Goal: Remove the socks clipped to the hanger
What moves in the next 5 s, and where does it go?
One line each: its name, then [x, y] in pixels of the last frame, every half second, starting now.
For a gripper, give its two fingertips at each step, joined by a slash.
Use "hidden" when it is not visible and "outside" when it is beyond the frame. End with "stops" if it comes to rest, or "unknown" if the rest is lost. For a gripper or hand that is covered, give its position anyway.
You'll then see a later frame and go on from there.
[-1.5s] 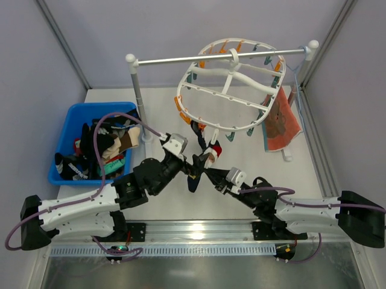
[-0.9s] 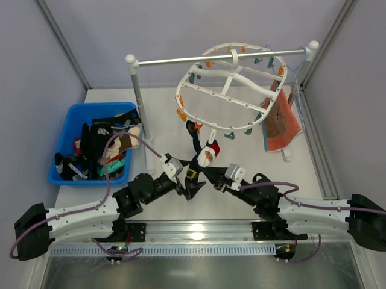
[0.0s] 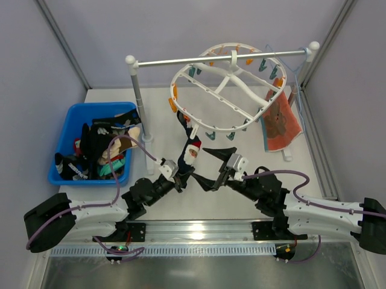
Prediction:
navy Santa sock: [188, 161] [187, 162] [187, 163] [184, 161] [182, 162] [181, 163] [180, 164] [178, 163] [175, 163] [175, 166] [172, 167]
dark navy sock: [186, 128] [186, 129] [186, 130] [181, 129] [180, 129] [179, 130] [181, 134] [178, 135] [169, 136] [161, 146] [157, 139]
white round clip hanger: [228, 87] [228, 86] [228, 85] [224, 83] [221, 81] [220, 84] [220, 88] [216, 87] [207, 86] [194, 86] [193, 87]
robot's left gripper: [194, 167]/[194, 168] [194, 168]/[195, 169] [195, 170]/[195, 170] [194, 171]/[194, 171] [193, 174]/[194, 175] [192, 174]/[192, 175] [190, 174]/[190, 174] [188, 176]/[188, 177] [189, 178]/[190, 179] stops
robot's right gripper: [189, 171]/[202, 149] [190, 150]/[205, 135] [188, 144]/[202, 134] [181, 136]/[193, 127] [180, 129]/[189, 122] [181, 134]/[193, 127] [177, 147]/[196, 138] [179, 135]/[198, 129] [172, 131]/[191, 124] [165, 127]/[183, 119] [160, 135]/[168, 129]

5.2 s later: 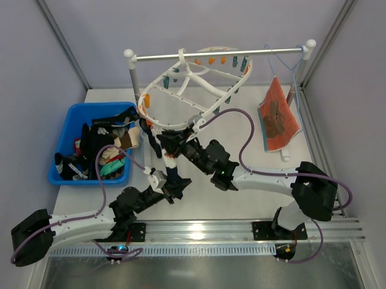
navy Santa sock: [171, 166] [167, 165] [171, 164] [176, 162] [179, 164] [181, 166] [182, 168] [182, 171] [164, 171] [135, 163] [90, 140]
dark navy sock: [151, 137] [155, 140] [163, 144] [161, 145] [162, 144] [158, 146] [158, 146] [155, 145] [157, 146] [175, 150] [177, 152]
robot's left gripper: [191, 180]/[191, 180] [186, 175]/[186, 175] [177, 170]/[178, 170] [184, 171]/[185, 171] [187, 173]/[187, 173] [190, 176]/[191, 176] [194, 177]/[194, 177] [196, 179]/[196, 179] [188, 175]/[189, 175] [157, 156]/[157, 156] [107, 121]/[107, 121]
robot's right gripper: [158, 135]/[161, 132] [163, 136]/[165, 135] [184, 149]/[199, 137] [175, 162]/[188, 148] [170, 150]/[183, 138] [163, 145]/[176, 133] [160, 142]/[174, 129] [165, 133]/[168, 129] [166, 132]/[169, 128] [191, 139]/[195, 136] [214, 141]/[215, 141]

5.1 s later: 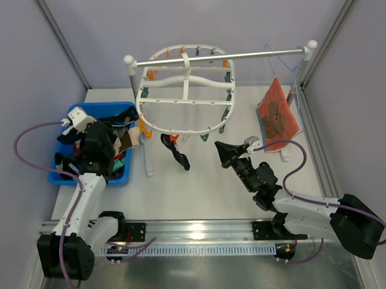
navy Santa sock: [77, 132] [96, 132] [96, 135] stops
dark navy sock: [176, 152] [167, 156] [169, 155] [171, 154] [169, 153] [172, 152] [171, 151] [168, 152] stops
robot's left gripper: [98, 122]/[98, 122] [97, 136]/[112, 121] [99, 127]/[113, 114] [151, 152]/[168, 153] [160, 155]/[179, 160] [179, 157]/[180, 158] [179, 157]/[180, 157] [178, 159]/[179, 159] [181, 162]/[181, 162] stops
robot's right gripper: [216, 142]/[216, 142] [216, 143]/[217, 142] [217, 142]/[217, 142] [216, 142]/[217, 142] [212, 146]/[218, 143] [206, 151]/[219, 142] [181, 176]/[190, 159] [149, 161]/[162, 147] [157, 150]/[174, 142] [163, 140]/[182, 136] [171, 133]/[175, 132]

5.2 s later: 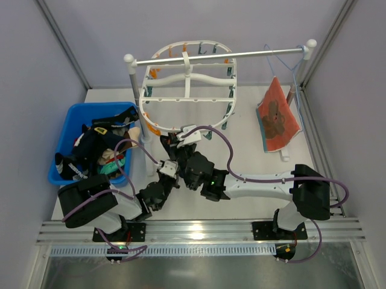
navy Santa sock: [95, 137] [95, 137] [95, 137] [95, 137] [94, 139] [89, 143] [83, 146] stops
dark navy sock: [169, 154] [162, 156] [162, 160] [144, 134] [95, 121] [74, 130] [75, 141] [74, 143] stops
robot's left gripper: [180, 163]/[180, 164] [173, 164]/[173, 164] [161, 155]/[162, 155] [143, 128]/[143, 128] [97, 93]/[97, 93] [92, 136]/[97, 129] [88, 139]/[99, 120] [105, 124]/[125, 111] [125, 137]/[146, 132] [128, 144]/[149, 140] [128, 144]/[149, 140]
robot's right gripper: [171, 132]/[174, 132] [174, 132]/[180, 131] [185, 145]/[208, 140] [213, 149]/[234, 146] [229, 146]/[249, 144] [227, 151]/[246, 148] [227, 152]/[245, 148] [231, 151]/[250, 148] stops

